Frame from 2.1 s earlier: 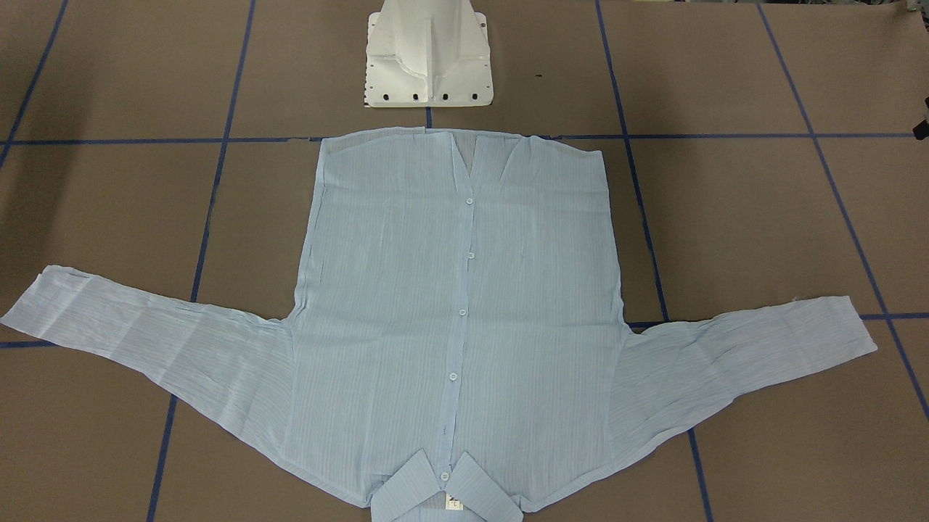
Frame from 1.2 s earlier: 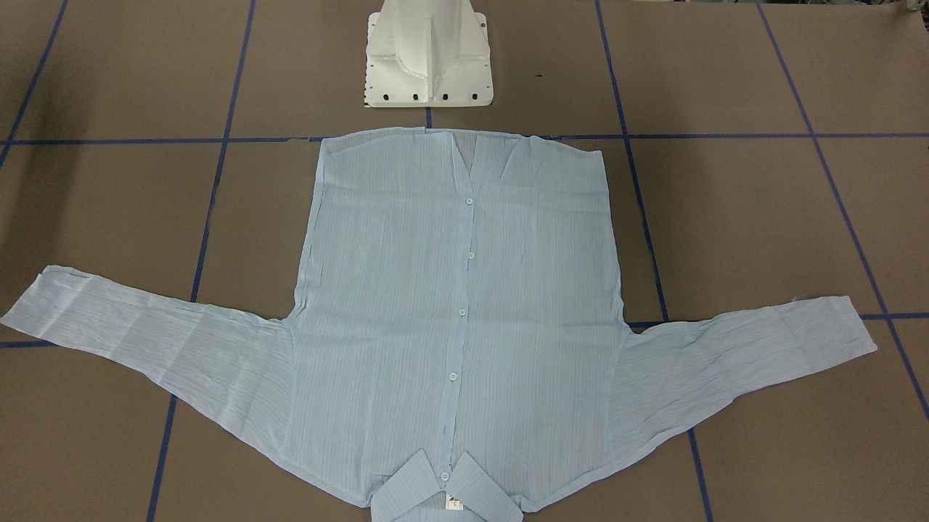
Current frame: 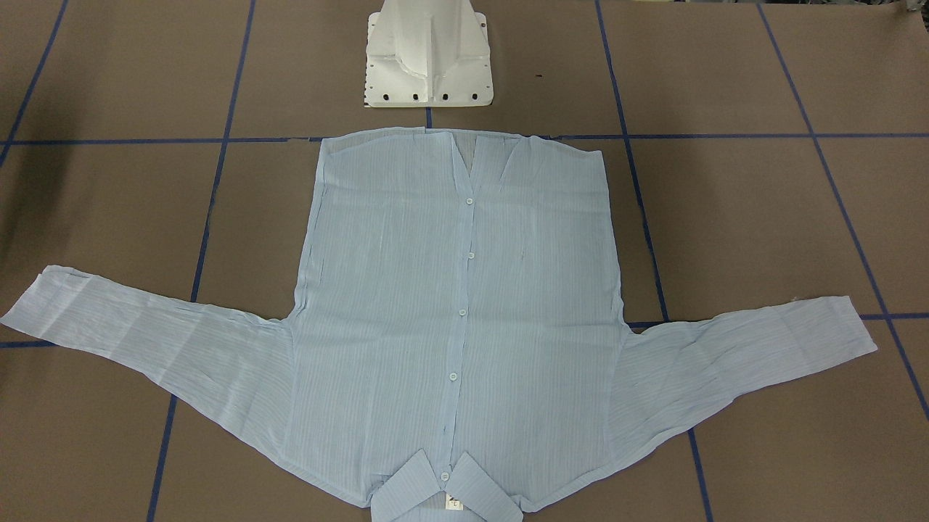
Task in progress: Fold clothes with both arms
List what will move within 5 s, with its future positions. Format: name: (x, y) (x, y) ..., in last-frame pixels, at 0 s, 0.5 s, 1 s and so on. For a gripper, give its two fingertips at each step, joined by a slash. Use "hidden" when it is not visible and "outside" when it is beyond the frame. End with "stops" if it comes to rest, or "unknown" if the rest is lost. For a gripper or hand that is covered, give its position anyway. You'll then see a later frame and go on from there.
light blue button-up shirt: (451, 331) (451, 331) (451, 331) (452, 331) (452, 331) (453, 331) (453, 331) (463, 330) (478, 330) (489, 329) (493, 329)
robot's right gripper: outside (29, 285)/outside (52, 288)/(18, 289) (61, 289)/(28, 289) (62, 291)/(36, 291) (65, 293)/(62, 293) (56, 293)/(55, 293) (72, 307)/(71, 307) (213, 331)/(213, 331) (367, 309)/(366, 309) (454, 298)/(454, 298)

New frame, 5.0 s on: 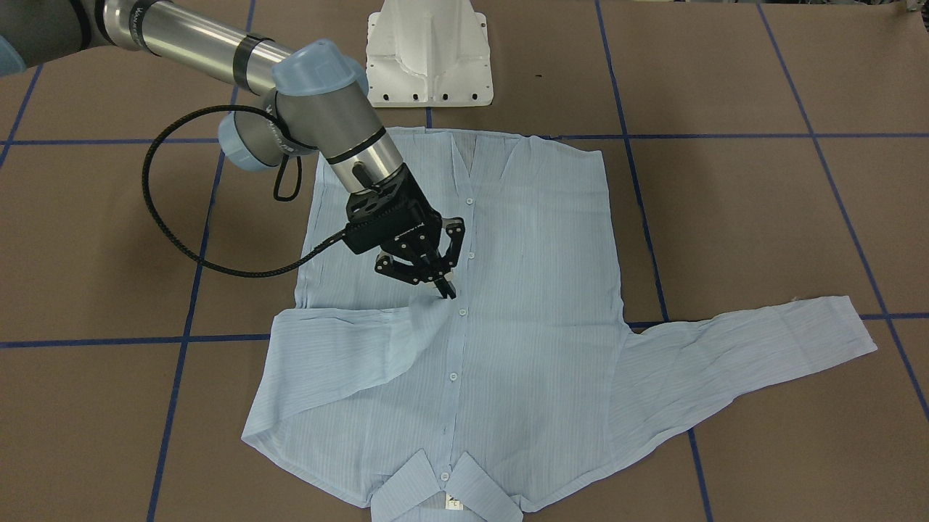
robot's left gripper: outside outside outside outside outside outside outside/(885, 275) (868, 310)/(835, 306) (855, 311)/(825, 306) (857, 304)/(827, 300) (859, 300)/(829, 296)
robot's right gripper: (451, 298)/(450, 298) (496, 293)/(495, 293) (521, 293)/(513, 295) (553, 283)/(496, 292) (445, 337)/(378, 336) (223, 370)/(146, 375) (23, 360)/outside outside outside outside outside

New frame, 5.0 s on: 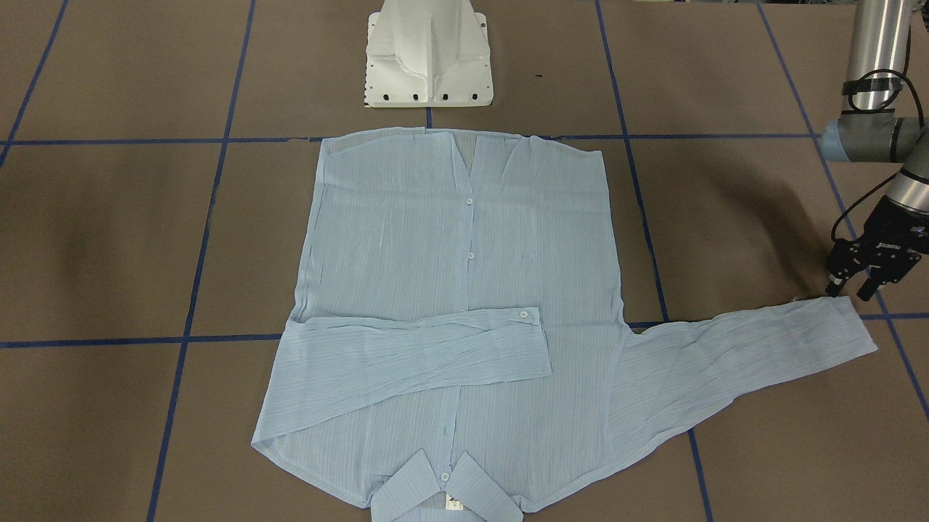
light blue button-up shirt: (493, 329) (493, 329) (493, 329) (493, 329) (493, 329) (493, 329) (492, 329) (482, 328) (471, 327) (461, 326) (457, 325)
robot's left gripper: (859, 300)/(829, 296) (856, 302)/(828, 298) (853, 304)/(826, 301) (853, 304)/(826, 301) (853, 304)/(826, 301) (850, 306)/(832, 304) (833, 302)/(833, 302) (786, 292)/(785, 292) (698, 314)/(698, 314) (544, 323)/(544, 323) (428, 305)/(427, 305)

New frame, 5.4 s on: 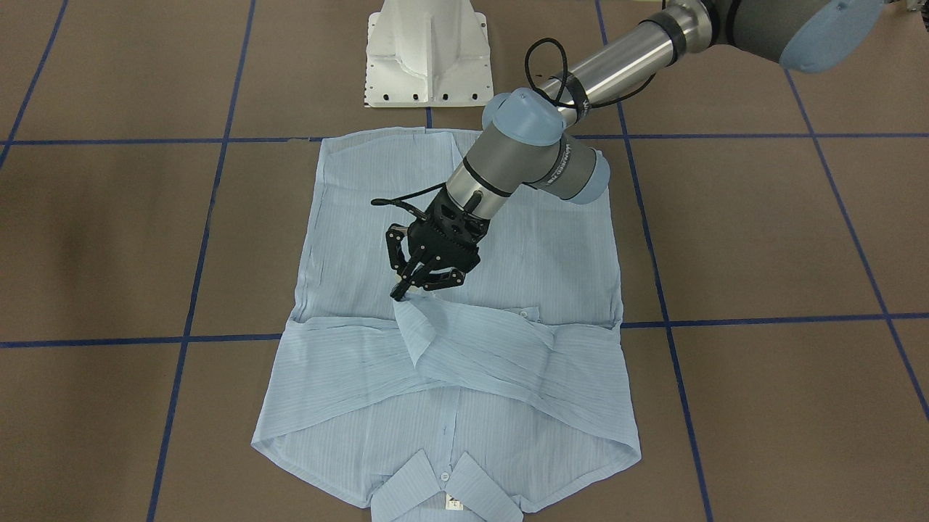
robot's left gripper: (396, 296)/(395, 296) (376, 287)/(374, 286) (411, 285)/(370, 255) (515, 259)/(470, 227) (597, 201)/(547, 179) (624, 177)/(579, 169) (616, 172)/(578, 167) (609, 172)/(588, 170) (602, 168)/(588, 166) (598, 164)/(586, 163) (588, 160)/(588, 160)
robot's right gripper: outside outside outside (134, 219)/(71, 222) (281, 149)/(230, 147) (316, 128)/(268, 126) stops

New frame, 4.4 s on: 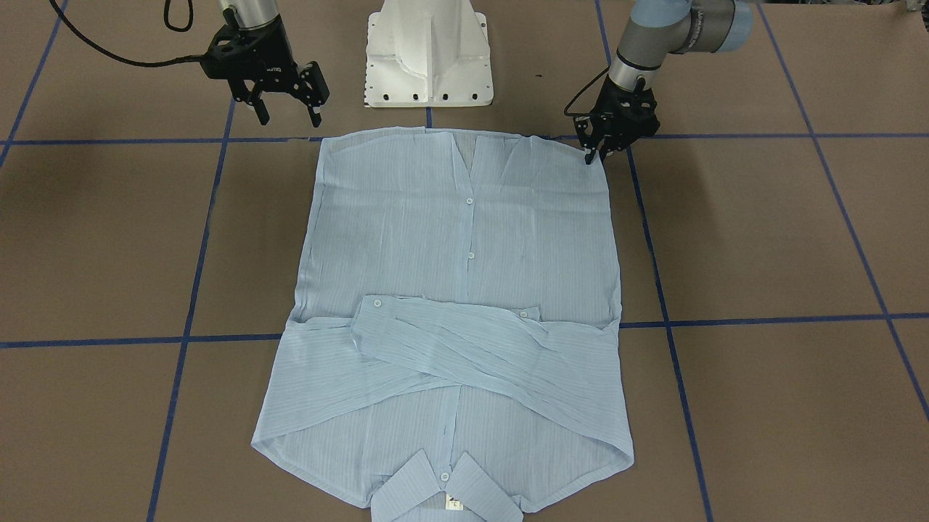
light blue button-up shirt: (453, 325) (453, 325) (452, 325) (451, 325) (451, 325) (450, 325) (450, 325) (449, 323) (446, 319) (443, 315) (437, 281)
robot's left gripper: (598, 165)/(586, 163) (589, 161)/(589, 161) (584, 157)/(583, 157) (579, 154)/(579, 154) (577, 151)/(577, 151) (577, 151)/(577, 151) (579, 151)/(578, 151) (578, 150)/(577, 150) (574, 145)/(574, 145) (560, 112)/(560, 112) (535, 71)/(535, 71)
robot's right gripper: (317, 126)/(269, 124) (315, 128)/(268, 125) (328, 138)/(287, 136) (334, 138)/(304, 136) (334, 137)/(309, 136) (337, 144)/(316, 143) (331, 150)/(317, 150) (330, 152)/(319, 151) (330, 152)/(330, 152) (307, 139)/(307, 139) (269, 92)/(269, 92)

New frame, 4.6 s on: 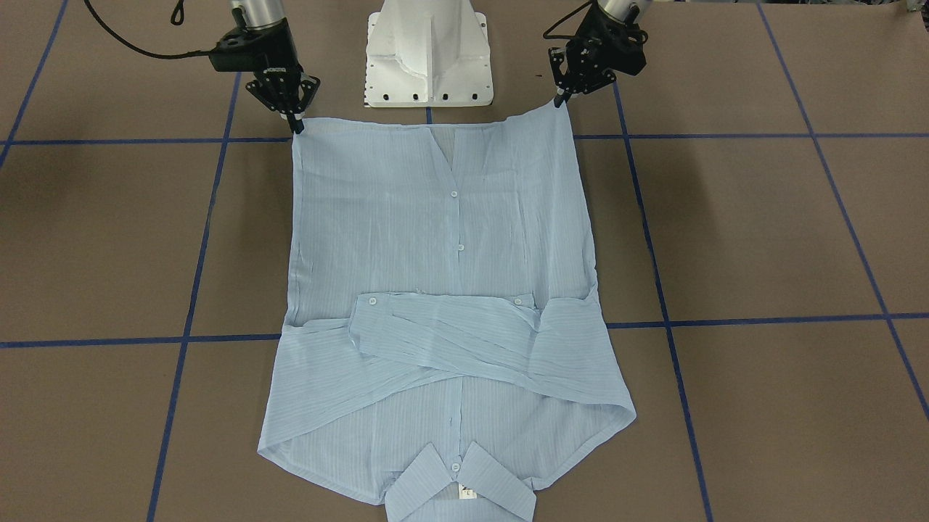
light blue button-up shirt: (443, 315) (436, 276) (429, 238) (427, 234) (431, 263) (434, 292) (434, 295) (434, 299) stops
robot's left gripper: (557, 108)/(557, 108) (532, 65)/(532, 64) (520, 13)/(519, 13) (521, 63)/(520, 63) (529, 141)/(529, 141) (552, 207)/(551, 207) (575, 254)/(575, 254) (590, 308)/(590, 308) (604, 320)/(603, 320) (612, 317)/(598, 317) (621, 257)/(575, 247)
robot's right gripper: (300, 134)/(300, 134) (267, 86)/(267, 86) (262, 59)/(262, 59) (279, 101)/(279, 101) (308, 189)/(308, 189) (297, 268)/(297, 268) (284, 310)/(284, 310) (290, 366)/(290, 366) (276, 376)/(276, 376) (277, 376)/(262, 374) (272, 371)/(220, 369)

